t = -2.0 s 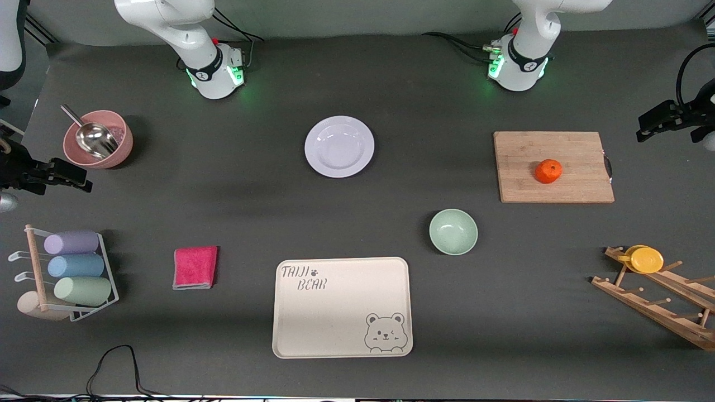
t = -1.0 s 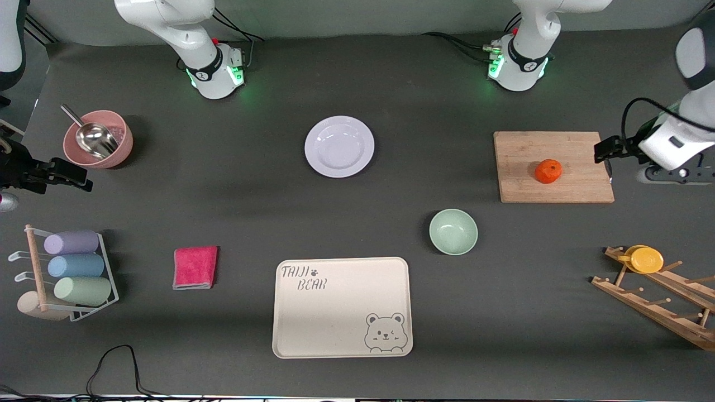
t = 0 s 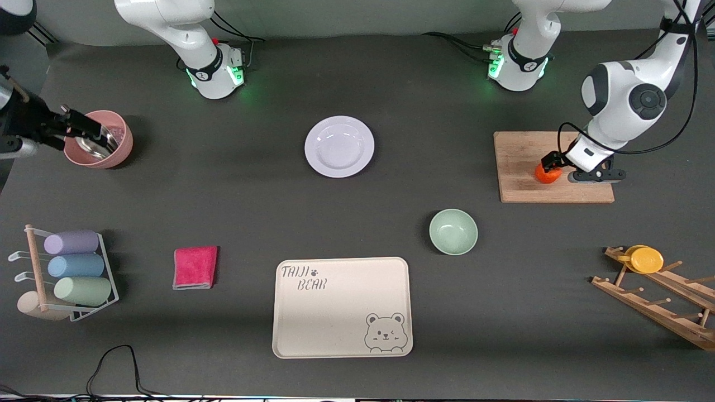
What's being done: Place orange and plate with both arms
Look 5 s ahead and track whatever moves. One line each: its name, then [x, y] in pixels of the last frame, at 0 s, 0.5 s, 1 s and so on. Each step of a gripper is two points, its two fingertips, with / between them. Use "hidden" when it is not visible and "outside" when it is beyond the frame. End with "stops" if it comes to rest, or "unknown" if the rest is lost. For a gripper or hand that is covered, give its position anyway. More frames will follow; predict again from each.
orange: [547, 171] [550, 172] [552, 172] [555, 168] [496, 155] [419, 137] [358, 127] [344, 140] [343, 150] stops
robot's left gripper: [547, 170]/[577, 169] [540, 172]/[569, 170] [542, 172]/[563, 171] [543, 168]/[565, 167] [486, 156]/[509, 150] [405, 138]/[427, 129] [344, 126]/[365, 119] [328, 142]/[347, 135] [326, 149]/[349, 141] [332, 159]/[359, 148] [402, 178]/[435, 164]
robot's right gripper: [66, 147]/[105, 143] [106, 125]/[139, 118] [161, 127]/[183, 117] [214, 138]/[225, 125] [242, 151]/[246, 138] [255, 158]/[257, 146] [266, 158]/[268, 148] [270, 156]/[271, 152] [270, 156]/[271, 152] [271, 155]/[272, 151] [278, 156]/[279, 153]

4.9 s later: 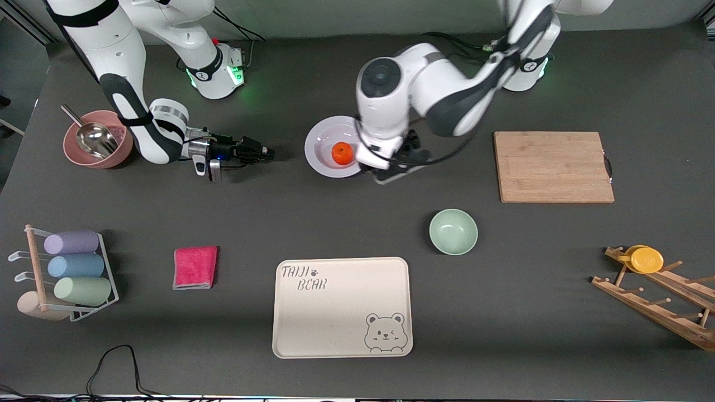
orange: [343, 153] [343, 153] [343, 153] [343, 153] [343, 153] [345, 152] [347, 150] [348, 149] [352, 152] [340, 149] [333, 170]
pale lavender plate: [340, 146] [340, 146] [340, 146] [340, 146] [340, 146] [342, 145] [343, 145] [345, 144] [349, 147] [337, 144] [330, 163]
robot's left gripper: [376, 171]/[407, 157] [480, 190]/[518, 175] [586, 188]/[629, 174] [654, 169]/[704, 161] [643, 164]/[692, 157] [632, 168]/[681, 163] [632, 165]/[681, 162] [646, 160]/[693, 156] stops
robot's right gripper: [274, 156]/[275, 153] [286, 157]/[287, 153] [300, 156]/[301, 152] [306, 157]/[307, 153] [312, 155]/[313, 151] [314, 153]/[315, 149] [314, 152]/[315, 149] [315, 150]/[315, 150] [319, 153]/[319, 152] [308, 147]/[308, 146] [293, 163]/[293, 162]

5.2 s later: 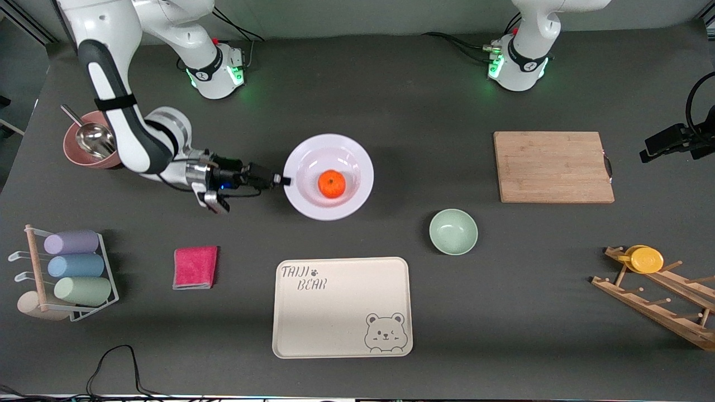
orange: [332, 184] [335, 262] [338, 308] [341, 314] stops
pale lavender plate: [328, 176] [332, 252] [335, 299] [338, 305] stops
robot's left gripper: [644, 158]/[692, 155] [641, 164]/[689, 161] [643, 166]/[691, 162] [642, 164]/[689, 161] [641, 165]/[688, 162] [645, 177]/[693, 174] [647, 185]/[694, 181] [644, 185]/[692, 182] [636, 191]/[683, 188] [635, 196]/[680, 191] [632, 183]/[680, 181]
robot's right gripper: [291, 185]/[291, 184] [288, 264]/[288, 264] [296, 307]/[296, 307] [302, 307]/[302, 307] [303, 305]/[303, 305] [304, 308]/[304, 308] [305, 308]/[305, 308] [300, 308]/[302, 307] [285, 311]/[287, 310] [253, 304]/[257, 304] [193, 273]/[201, 272]

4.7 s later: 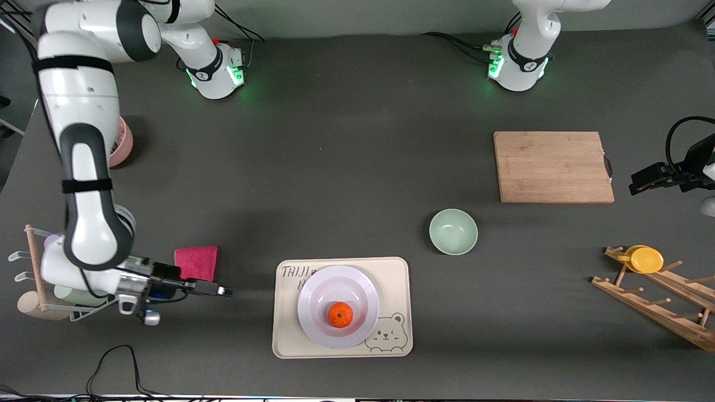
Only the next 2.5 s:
robot's left gripper: [634, 191]/[680, 188] [632, 177]/[680, 176] [640, 164]/[689, 164] stops
robot's right gripper: [228, 293]/[233, 293] [161, 260]/[171, 258] [93, 235]/[119, 232] [66, 202]/[103, 201] [45, 181]/[87, 179] [40, 181]/[82, 180]

